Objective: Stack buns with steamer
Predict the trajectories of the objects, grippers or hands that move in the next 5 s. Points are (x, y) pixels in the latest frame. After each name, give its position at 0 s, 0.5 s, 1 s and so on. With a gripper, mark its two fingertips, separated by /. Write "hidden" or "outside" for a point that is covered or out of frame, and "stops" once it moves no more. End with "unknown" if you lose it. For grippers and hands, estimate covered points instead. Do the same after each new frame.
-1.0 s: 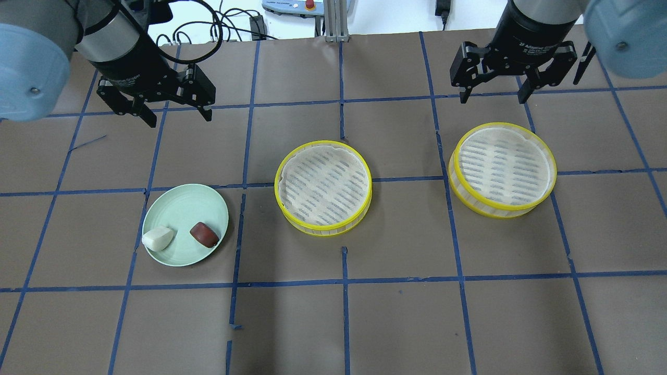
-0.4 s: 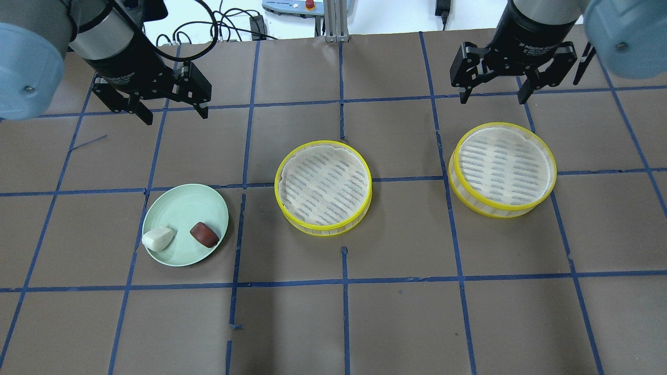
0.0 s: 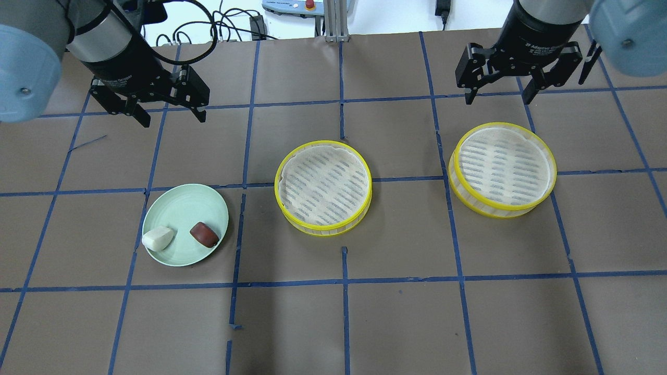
white bun: (157, 239) (157, 239) (157, 239) (157, 239) (157, 239) (157, 231) (191, 210) (253, 180) (303, 185) (296, 194) hidden
yellow-rimmed steamer tray: (502, 169) (502, 169) (502, 169) (502, 169) (507, 168) (527, 151) (525, 140) (503, 140) (461, 138) (425, 141) (384, 152)
robot's left gripper: (151, 124)/(202, 119) (145, 164)/(192, 164) (126, 208)/(167, 207) (134, 224)/(169, 226) (138, 229)/(172, 231) (155, 232)/(159, 233) (160, 194)/(160, 194) (236, 164)/(236, 164) (306, 173)/(308, 173) (286, 171)/(311, 168) (207, 174)/(246, 178)
robot's right gripper: (470, 100)/(523, 100) (525, 115)/(573, 114) (543, 149)/(579, 148) (537, 168)/(565, 167) (551, 168)/(554, 168) (572, 148)/(576, 148) (600, 132)/(604, 132) (572, 133)/(576, 133) (512, 133)/(516, 133) (481, 134)/(484, 134) (421, 151)/(425, 151)

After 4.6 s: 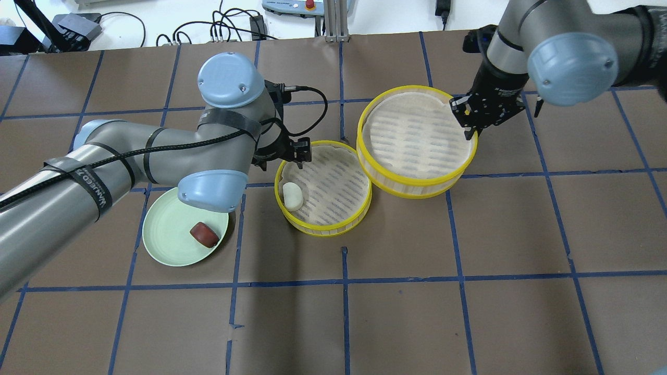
brown bun: (204, 234) (204, 234) (204, 234) (204, 234) (204, 234) (204, 229) (229, 208) (274, 177) (319, 146) (318, 140) (309, 147)
yellow-rimmed steamer tray: (417, 142) (374, 156) (331, 169) (323, 173) stops
robot's left gripper: (268, 167)/(299, 165) (194, 187)/(233, 190) (165, 216)/(203, 219) (170, 222)/(207, 223) (180, 227)/(216, 225) (195, 227)/(207, 226) (201, 199)/(205, 199) (270, 155)/(273, 155) (298, 157)/(325, 150) (247, 144)/(292, 141) (149, 128)/(201, 126)
robot's right gripper: (468, 136)/(472, 136) (406, 155)/(410, 155) (376, 167)/(380, 167) (372, 171)/(376, 171) (370, 174)/(378, 174) (360, 160)/(397, 159) (423, 125)/(474, 128) (448, 123)/(504, 128) stops

